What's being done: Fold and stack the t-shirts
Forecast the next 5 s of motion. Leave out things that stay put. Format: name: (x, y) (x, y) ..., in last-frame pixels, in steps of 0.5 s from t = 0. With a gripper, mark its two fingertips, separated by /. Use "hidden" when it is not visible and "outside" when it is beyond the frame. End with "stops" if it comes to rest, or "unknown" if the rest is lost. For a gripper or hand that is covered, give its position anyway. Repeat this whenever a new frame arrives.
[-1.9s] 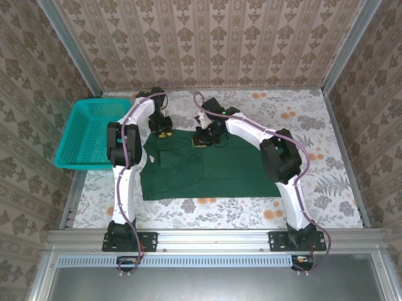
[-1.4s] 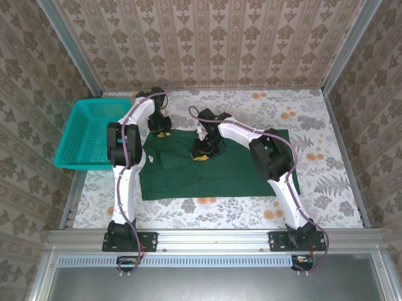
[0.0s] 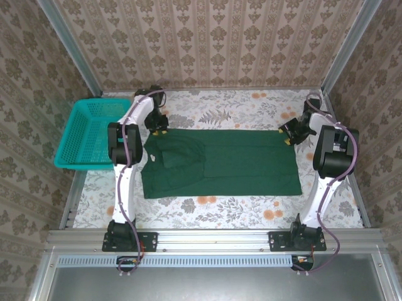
dark green t-shirt: (220, 164) (221, 163) (221, 163) (227, 158) (236, 148) (232, 144) (218, 150) (210, 156) (205, 155) (213, 155) (224, 157)
robot's left gripper: (157, 134)/(162, 133) (159, 127)/(168, 125) (177, 134)/(182, 132) (187, 127)/(192, 124) (209, 101)/(218, 92) (181, 103)/(198, 94) (147, 145)/(164, 136) (159, 133)/(171, 126) (178, 120)/(189, 116) (194, 118)/(204, 114) (222, 118)/(232, 114)
robot's right gripper: (281, 133)/(286, 141) (280, 124)/(287, 134) (248, 153)/(259, 158) (251, 165)/(264, 168) (249, 168)/(261, 173) (236, 174)/(245, 177) (201, 170)/(209, 176) (173, 170)/(182, 181) (220, 138)/(228, 148) (237, 167)/(247, 172) (250, 179)/(259, 189)

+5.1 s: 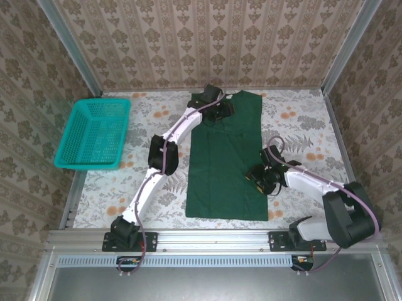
dark green t-shirt: (227, 157) (223, 154) (219, 151) (215, 149) (215, 149) (215, 149) (216, 149) (216, 151) (217, 151) (218, 137) (218, 135)
robot's left gripper: (221, 117)/(230, 113) (202, 108)/(214, 101) (184, 106)/(199, 98) (170, 188)/(181, 184) (178, 206)/(187, 203) (180, 207)/(186, 205) (184, 207)/(184, 207) (177, 211)/(177, 211) (176, 191)/(176, 191) (186, 139)/(186, 139) (185, 136)/(185, 136)
robot's right gripper: (249, 178)/(258, 187) (239, 166)/(249, 175) (247, 164)/(259, 174) (254, 190)/(264, 196) (255, 200)/(263, 205) (256, 201)/(260, 203) (258, 203)/(258, 203) (257, 218)/(257, 218) (253, 190)/(253, 190) (253, 148)/(254, 149) (250, 139)/(251, 140)

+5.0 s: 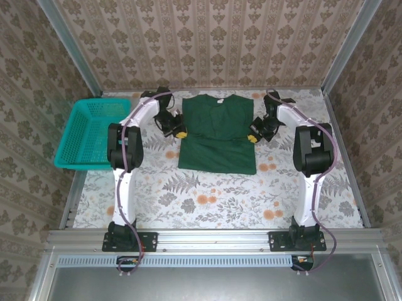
dark green t-shirt: (218, 135) (217, 134) (217, 137) (216, 144) (215, 151) stops
robot's left gripper: (185, 136)/(185, 136) (169, 132)/(177, 128) (197, 155)/(201, 154) (185, 178)/(189, 177) (172, 178)/(181, 175) (182, 157)/(192, 152) (182, 150)/(193, 146) (202, 154)/(212, 154) (201, 152)/(211, 153) (195, 147)/(204, 148) (200, 157)/(206, 158)
robot's right gripper: (250, 139)/(251, 140) (255, 135)/(262, 142) (241, 156)/(242, 157) (241, 174)/(242, 175) (242, 177)/(248, 181) (240, 163)/(243, 165) (241, 154)/(244, 156) stops

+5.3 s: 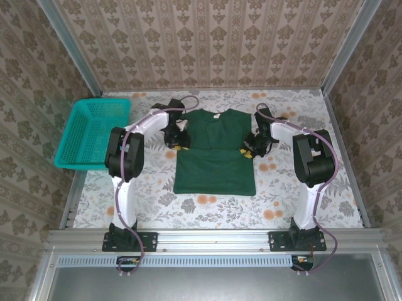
dark green t-shirt: (215, 154) (215, 154) (215, 155) (216, 156) (216, 157) (216, 157) (216, 157) (216, 157) (217, 156) (215, 163) (214, 172)
robot's left gripper: (180, 149)/(187, 149) (177, 143)/(187, 143) (186, 193)/(192, 194) (165, 190)/(180, 190) (171, 197)/(181, 194) (173, 200)/(182, 196) (174, 200)/(181, 197) (175, 199)/(181, 197) (181, 194)/(182, 194) (177, 195)/(177, 195) (171, 207)/(171, 207)
robot's right gripper: (243, 153)/(246, 155) (242, 145)/(249, 151) (242, 192)/(246, 194) (243, 194)/(251, 199) (254, 190)/(261, 196) (254, 194)/(261, 200) (253, 195)/(260, 200) (254, 196)/(259, 199) (254, 196)/(255, 197) (254, 197)/(254, 197) (253, 213)/(253, 214)

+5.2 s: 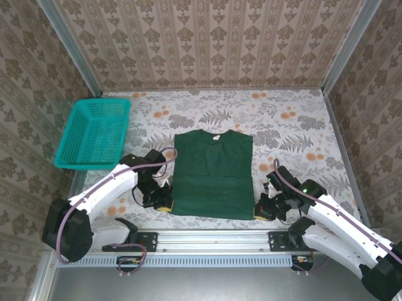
dark green t-shirt: (213, 176) (214, 164) (213, 156) (209, 141) (209, 144) (210, 146) (210, 149) (213, 152) (214, 154) (210, 152) (207, 150)
robot's left gripper: (169, 210)/(169, 210) (178, 176)/(178, 176) (186, 141)/(186, 141) (184, 121)/(185, 120) (177, 113)/(181, 109) (194, 145)/(198, 143) (178, 176)/(183, 174) (182, 128)/(191, 126) (192, 133)/(200, 131) (179, 132)/(189, 130) (166, 118)/(188, 114)
robot's right gripper: (255, 216)/(255, 216) (249, 184)/(249, 184) (251, 149)/(252, 149) (246, 128)/(247, 129) (252, 109)/(259, 116) (222, 155)/(226, 157) (227, 167)/(233, 171) (239, 135)/(245, 140) (242, 136)/(246, 139) (249, 128)/(256, 134) (224, 134)/(236, 137)

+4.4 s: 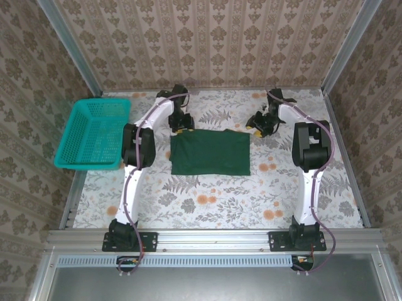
dark green t-shirt: (210, 152) (207, 150) (209, 150) (243, 135) (269, 123) (281, 118) (290, 113) (293, 112) stops
robot's left gripper: (181, 132)/(190, 131) (168, 119)/(189, 116) (154, 139)/(177, 135) (144, 145)/(168, 140) (144, 144)/(168, 140) (149, 141)/(173, 136) (151, 139)/(174, 135) (152, 138)/(176, 134) (135, 125)/(160, 120) (103, 157)/(126, 147) (114, 148)/(137, 146)
robot's right gripper: (247, 129)/(254, 134) (232, 129)/(244, 133) (212, 149)/(225, 149) (249, 135)/(263, 136) (277, 123)/(289, 124) (291, 114)/(305, 115) (299, 110)/(312, 112) (296, 106)/(310, 107) (297, 76)/(319, 77) (274, 135)/(297, 138) (274, 149)/(298, 151)

